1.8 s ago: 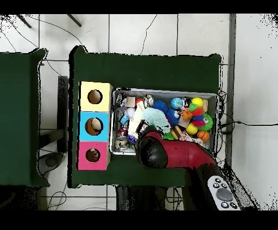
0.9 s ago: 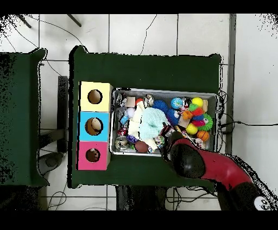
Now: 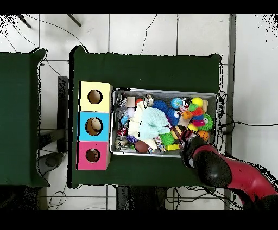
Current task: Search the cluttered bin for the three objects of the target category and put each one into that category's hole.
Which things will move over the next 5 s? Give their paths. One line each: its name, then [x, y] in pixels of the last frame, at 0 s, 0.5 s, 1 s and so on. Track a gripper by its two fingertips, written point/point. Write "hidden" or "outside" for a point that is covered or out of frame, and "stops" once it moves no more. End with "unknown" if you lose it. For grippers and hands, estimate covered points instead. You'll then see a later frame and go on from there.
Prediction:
gripper: [186, 128]/[192, 133] [191, 128]/[197, 133] [190, 130]/[198, 133] [190, 132]/[197, 136] [189, 133]/[196, 136] [190, 134]/[196, 137] [190, 134]/[196, 137] [190, 133]/[197, 137] [192, 132]/[198, 136] [190, 128]/[197, 132] [188, 127]/[195, 130]

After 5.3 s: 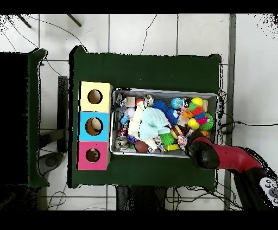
yellow smiley ball: [193, 124] [195, 122] [199, 119] [199, 118] [200, 117] [198, 116] [194, 115] [196, 114] [198, 113] [193, 113] [187, 118]
yellow smiley ball: [197, 103] [198, 102] [202, 102] [203, 102] [204, 101] [203, 101] [203, 101] [204, 101] [198, 102] stops
rainbow spiky caterpillar toy: [199, 114] [200, 113] [208, 112] [211, 111] [213, 110] [213, 110] [212, 111] [212, 110] [209, 111] stops
orange toy block: [188, 114] [189, 113] [195, 112] [199, 112] [202, 112] [202, 112] [204, 112] [208, 112] [207, 108] [205, 108] [203, 109]
gripper: [189, 126]/[195, 130] [190, 125]/[197, 129] [194, 121]/[200, 125] [194, 120]/[200, 124] [195, 120]/[199, 122] [194, 120]/[198, 122] [190, 118]/[194, 120] [192, 117]/[196, 119] [194, 117]/[198, 119] [189, 117]/[193, 119] [181, 121]/[185, 123]

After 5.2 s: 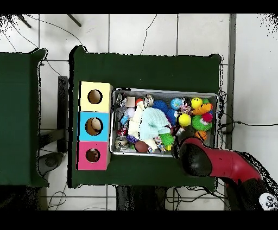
light blue cloth: [154, 123] [154, 123] [154, 123] [154, 123] [154, 123] [154, 123] [152, 123] [147, 124] [144, 125] stops
yellow smiley ball: [185, 120] [190, 113] [196, 119] stops
gripper: [181, 124]/[184, 127] [186, 135]/[187, 135] [189, 143]/[189, 143] [189, 145]/[189, 145] [188, 133]/[188, 133] [174, 115]/[174, 115] [158, 113]/[158, 113] [143, 117]/[143, 117] [131, 116]/[138, 119] [123, 118]/[131, 121] [135, 119]/[142, 123]

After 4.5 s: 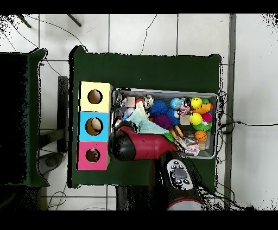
gripper: [123, 118]/[131, 121] [135, 119]/[142, 123] [144, 118]/[152, 123] [148, 115]/[156, 119] [155, 111]/[162, 116] [160, 106]/[166, 111] [150, 105]/[157, 110] [127, 107]/[134, 110] [124, 109]/[132, 112] [132, 117]/[140, 121] [132, 122]/[140, 126]

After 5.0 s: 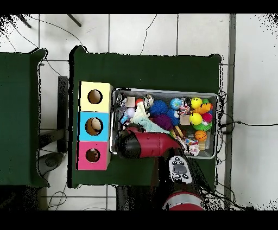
light blue cloth: [145, 127] [146, 128] [148, 124] [152, 116] [157, 110] [158, 109] [158, 110] [160, 113] [174, 121] [189, 130] [182, 132]
cream cloth: [140, 126] [141, 125] [146, 121] [155, 116] [164, 113] [165, 112] [165, 113] [168, 113] [182, 115] [195, 117] [190, 118]
orange toy block: [204, 108] [204, 108] [204, 108] [202, 109] [200, 109] [200, 108] [200, 108] [197, 109] [194, 109] [193, 108] [192, 108]
purple spiky ball: [162, 122] [162, 122] [166, 121] [170, 118] hidden hidden hidden hidden hidden hidden hidden
crumpled printed paper: [149, 101] [149, 101] [152, 100] [161, 99] [171, 98] [172, 97] [172, 97] [173, 96] [177, 97] [180, 99] [181, 99]
gripper: [133, 121]/[140, 125] [134, 122]/[142, 126] [142, 120]/[150, 123] [152, 111]/[159, 115] [165, 105]/[168, 107] [166, 106]/[167, 106] [166, 105]/[167, 105] [166, 107]/[167, 107] [183, 113]/[183, 113] [208, 123]/[208, 124] [202, 126]/[202, 126]

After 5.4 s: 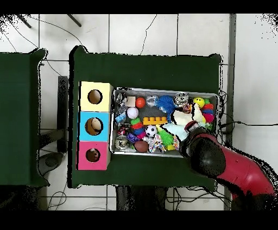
light blue cloth: [179, 131] [186, 130] [191, 131] [195, 136] [198, 138] stops
cream cloth: [188, 117] [193, 116] [196, 117] [198, 119] stops
gripper: [197, 125]/[197, 125] [200, 123]/[200, 123] [213, 126]/[213, 126] [214, 126]/[219, 133] [210, 125]/[217, 132] [198, 119]/[205, 125] [178, 122]/[186, 127] [162, 124]/[169, 128] [156, 120]/[163, 126] [167, 119]/[172, 126] [172, 122]/[176, 129]

